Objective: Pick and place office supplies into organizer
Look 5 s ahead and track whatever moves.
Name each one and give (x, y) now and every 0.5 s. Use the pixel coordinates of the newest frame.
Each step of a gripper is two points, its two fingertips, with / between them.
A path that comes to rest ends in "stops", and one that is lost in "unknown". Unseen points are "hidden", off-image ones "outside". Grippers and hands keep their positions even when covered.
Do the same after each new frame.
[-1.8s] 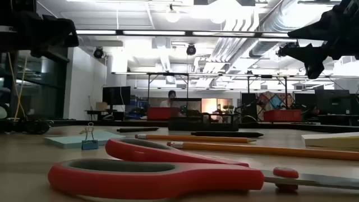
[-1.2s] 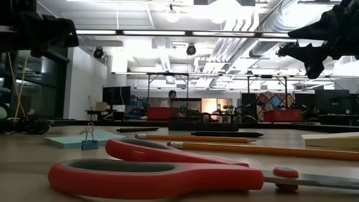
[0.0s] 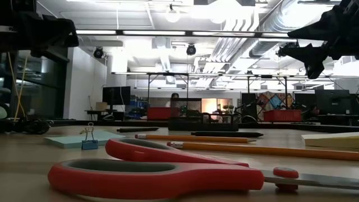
robot's left gripper: (72, 25)/(71, 25) (72, 25)/(71, 25) (75, 28)/(75, 28) (79, 1)/(79, 1) outside (92, 13)/(92, 12) (93, 16)/(92, 15) (93, 16)/(93, 16) (94, 20)/(94, 20) (94, 36)/(93, 35) (100, 29)/(100, 29)
robot's right gripper: (287, 38)/(281, 52) (287, 38)/(281, 52) (286, 41)/(280, 52) (282, 36)/(281, 52) (282, 51)/(282, 66) (281, 29)/(279, 45) (254, 18)/(256, 35) (198, 12)/(204, 29) (171, 38)/(173, 60) outside outside

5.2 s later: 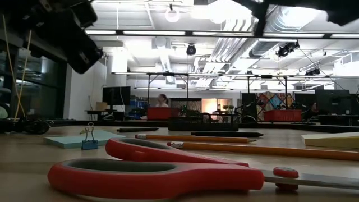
blue binder clip: (90, 141) (90, 141) (90, 141) (90, 141) (90, 141) (94, 138) (99, 136) (104, 134) hidden hidden hidden
robot's left gripper: (94, 49)/(93, 48) (109, 33)/(109, 32) (73, 79)/(66, 67) (74, 120)/(66, 103) (86, 125)/(82, 115) (88, 139)/(85, 131) (87, 147)/(86, 141) (106, 132)/(106, 132) (187, 83)/(188, 83) (188, 85)/(188, 85) (179, 96)/(179, 96)
robot's right gripper: outside outside/(268, 13) outside/(274, 16) (281, 0)/(273, 21) (281, 1)/(273, 21) (282, 1)/(273, 21) (281, 5)/(273, 25) (280, 6)/(272, 27) (280, 6)/(272, 27) (281, 5)/(273, 25) (274, 18)/(269, 37)

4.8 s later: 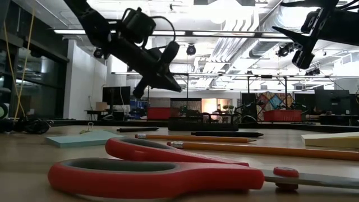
robot's left gripper: (179, 90)/(179, 90) (188, 97)/(188, 97) (193, 104)/(193, 104) (187, 107)/(189, 106) (190, 108)/(193, 105) (171, 97)/(172, 96) (114, 102)/(112, 100) (93, 114)/(93, 112) (92, 120)/(92, 117) (90, 122)/(89, 121) (92, 126)/(91, 125)
robot's right gripper: (279, 8)/(271, 28) (272, 21)/(268, 40) (272, 22)/(268, 40) (272, 24)/(268, 42) (271, 26)/(268, 45) (271, 26)/(268, 44) (271, 31)/(268, 49) (273, 29)/(269, 47) (273, 30)/(269, 48) (273, 32)/(269, 51) (272, 36)/(269, 54)

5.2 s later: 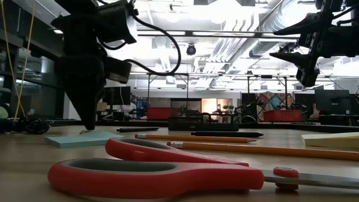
small binder clip with silver handles: (90, 128) (90, 128) (90, 128) (131, 105) (156, 99) (172, 106) (188, 112) hidden hidden hidden hidden
robot's left gripper: (92, 130)/(91, 130) (91, 131)/(89, 130) (90, 130)/(90, 130) (124, 109)/(124, 109) (169, 79)/(169, 79) (184, 94)/(184, 94) (187, 110)/(187, 110) (191, 103)/(195, 101) (191, 28)/(193, 24) (161, 8)/(161, 2) (163, 11)/(162, 4)
robot's right gripper: (272, 36)/(269, 54) (272, 36)/(269, 54) (272, 39)/(270, 57) (272, 39)/(269, 57) (271, 39)/(269, 57) (271, 40)/(269, 58) (271, 42)/(269, 60) (271, 42)/(269, 60) (273, 35)/(271, 54) (277, 26)/(273, 46) (255, 34)/(258, 49)

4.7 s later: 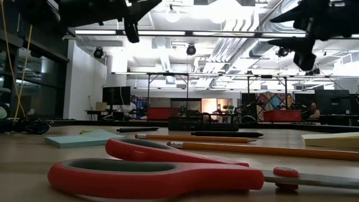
robot's left gripper: outside (161, 10)/(159, 3) (150, 27)/(147, 20) (147, 36)/(144, 29) (149, 40)/(147, 32) (130, 11)/(125, 0) outside outside outside (128, 2)/outside (129, 2)/outside
robot's right gripper: (269, 24)/(267, 42) (243, 42)/(248, 57) (227, 45)/(233, 64) (238, 51)/(246, 78) (221, 49)/(233, 85) (141, 81)/(164, 121) (148, 105)/(170, 134) (150, 111)/(171, 135) (146, 88)/(165, 105) (150, 109)/(169, 125) (143, 141)/(166, 152)

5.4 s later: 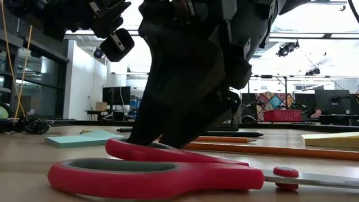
red-handled scissors: (196, 172) (207, 153) (198, 139) (187, 137) (176, 149) (165, 153) (165, 153) (165, 153) (165, 153) (165, 153) (171, 140)
orange pencil: (266, 150) (266, 150) (266, 150) (266, 150) (266, 150) (266, 150) (266, 150) (266, 150) (266, 150) (266, 150) (216, 143)
robot's left gripper: (129, 2)/outside (129, 2)/outside (128, 4)/outside outside outside outside (113, 1)/outside (112, 3)/outside stops
robot's right gripper: (138, 157)/(161, 164) (164, 172)/(166, 172) (160, 157)/(160, 157) (147, 123)/(147, 123) (140, 95)/(140, 95) (131, 85)/(136, 90) (130, 114)/(146, 121) (126, 121)/(142, 126) (122, 134)/(139, 137) (135, 162)/(147, 160) (139, 152)/(139, 152)

